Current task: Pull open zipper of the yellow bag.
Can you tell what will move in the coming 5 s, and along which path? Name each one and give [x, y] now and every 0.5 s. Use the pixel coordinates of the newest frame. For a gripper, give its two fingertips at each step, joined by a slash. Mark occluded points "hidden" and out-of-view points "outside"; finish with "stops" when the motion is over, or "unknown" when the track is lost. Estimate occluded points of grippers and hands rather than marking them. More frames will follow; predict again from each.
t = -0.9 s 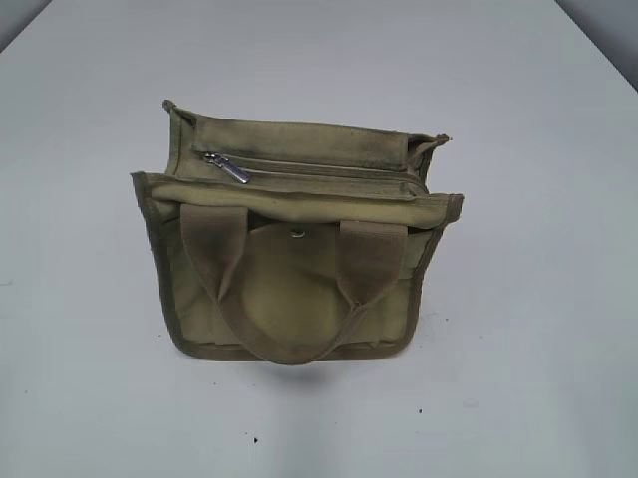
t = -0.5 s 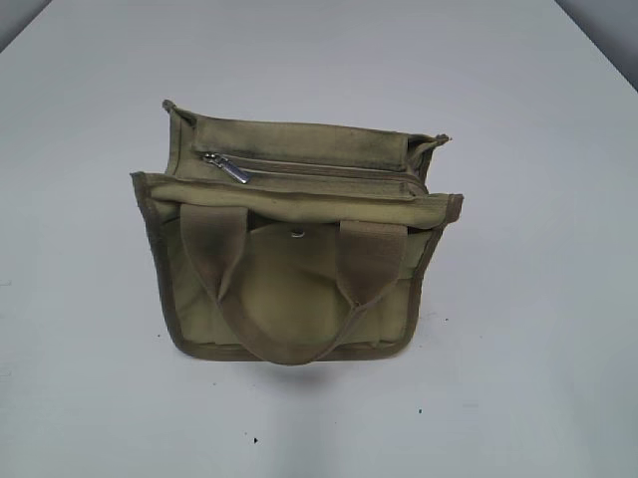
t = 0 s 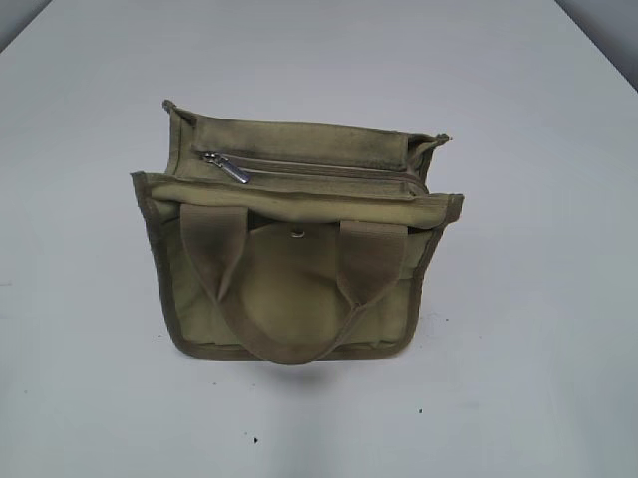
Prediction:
robot's left gripper: outside outside outside [28, 112]/[63, 78] [196, 149]/[230, 124] [227, 124]/[234, 119] [229, 124]/[231, 122] [227, 126]/[230, 124] [233, 125]/[236, 124] [233, 121]/[235, 119] [192, 106]/[216, 96]
robot's right gripper: outside outside outside [549, 226]/[603, 179] [341, 173]/[377, 127] [225, 169]/[255, 125] [221, 175]/[247, 135] [240, 179]/[241, 178] [320, 184]/[321, 184] [473, 159]/[473, 159] [478, 132]/[516, 121]

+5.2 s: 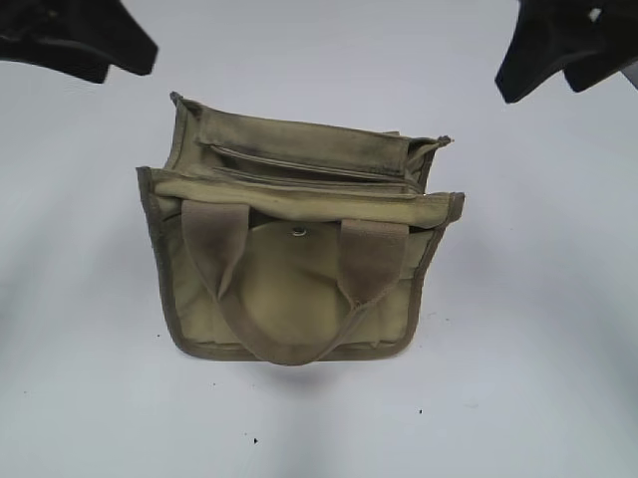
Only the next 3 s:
robot's left gripper: [119, 72]/[160, 65] outside outside stops
robot's right gripper: [500, 98]/[556, 82] outside outside stops

